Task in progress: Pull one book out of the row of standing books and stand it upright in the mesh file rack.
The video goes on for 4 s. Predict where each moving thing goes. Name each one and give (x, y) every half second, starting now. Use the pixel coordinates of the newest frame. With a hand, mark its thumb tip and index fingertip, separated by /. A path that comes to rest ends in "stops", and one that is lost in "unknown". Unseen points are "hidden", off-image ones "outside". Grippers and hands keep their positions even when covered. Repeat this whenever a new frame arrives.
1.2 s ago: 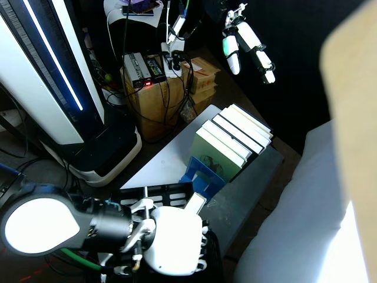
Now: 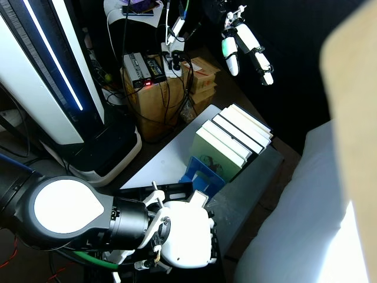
grey-brown hardcover book: (181, 231) (176, 235) (173, 237) (173, 237) (173, 237) (173, 237) (178, 239) (185, 243) (185, 243)
left white robot hand: (171, 218)/(203, 219) (167, 221)/(205, 222) (165, 222)/(213, 226) (172, 208)/(236, 216) (156, 188)/(216, 195) (133, 187)/(179, 192) (128, 203)/(168, 209) (127, 202)/(170, 211) (115, 183)/(161, 191)
right white robot hand: (234, 75)/(270, 83) (234, 75)/(269, 84) (234, 75)/(269, 85) (234, 75)/(270, 84) (234, 75)/(269, 83) (233, 75)/(268, 84) (233, 75)/(269, 83) (234, 72)/(270, 80) (234, 68)/(273, 75)

